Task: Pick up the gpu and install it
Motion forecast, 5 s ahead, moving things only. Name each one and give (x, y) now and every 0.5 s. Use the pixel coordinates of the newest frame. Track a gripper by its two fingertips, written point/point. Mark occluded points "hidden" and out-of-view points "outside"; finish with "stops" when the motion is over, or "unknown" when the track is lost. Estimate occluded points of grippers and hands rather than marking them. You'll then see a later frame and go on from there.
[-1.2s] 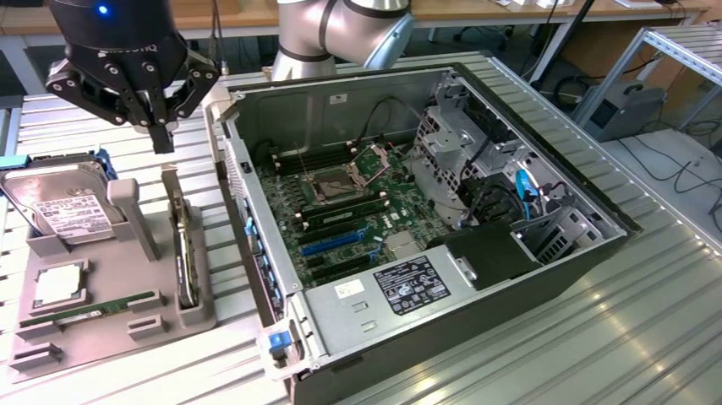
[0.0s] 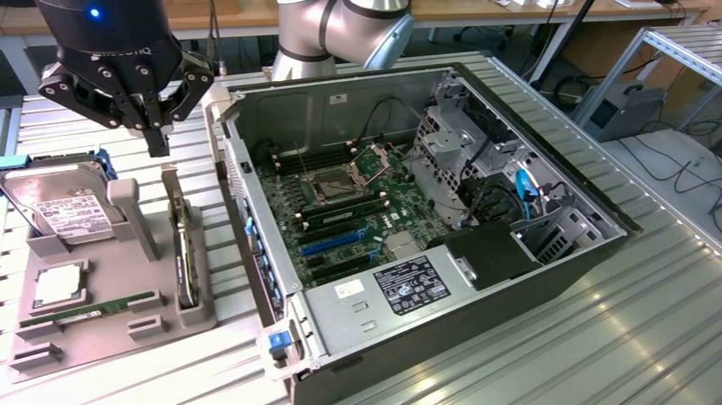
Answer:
gripper: (245, 135)/(244, 135) (245, 139)/(244, 139) (244, 141)/(243, 141) (243, 143)/(243, 143) (242, 145)/(242, 145) (241, 146)/(240, 146) (240, 148)/(239, 148) (238, 149)/(237, 149) (236, 151)/(235, 151) stops

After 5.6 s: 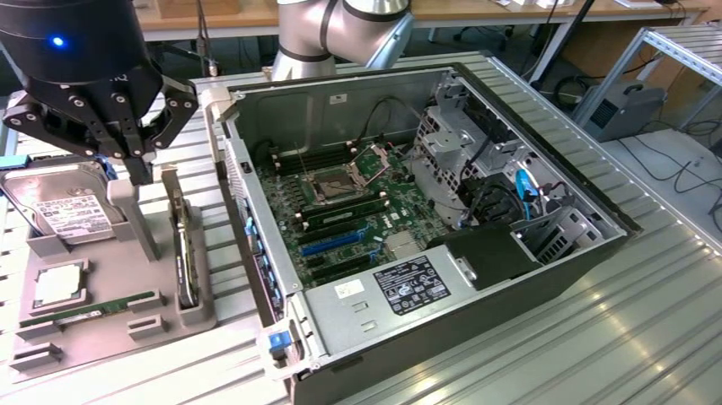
gripper: (229, 156)/(229, 156) (227, 157)/(226, 157) (223, 159)/(223, 159) (222, 162)/(221, 162) (222, 164)/(221, 164) (222, 165)/(221, 165) (222, 165)/(221, 165) (222, 165)/(221, 165) (235, 164)/(208, 166) (241, 162)/(202, 165) (241, 163)/(202, 166)

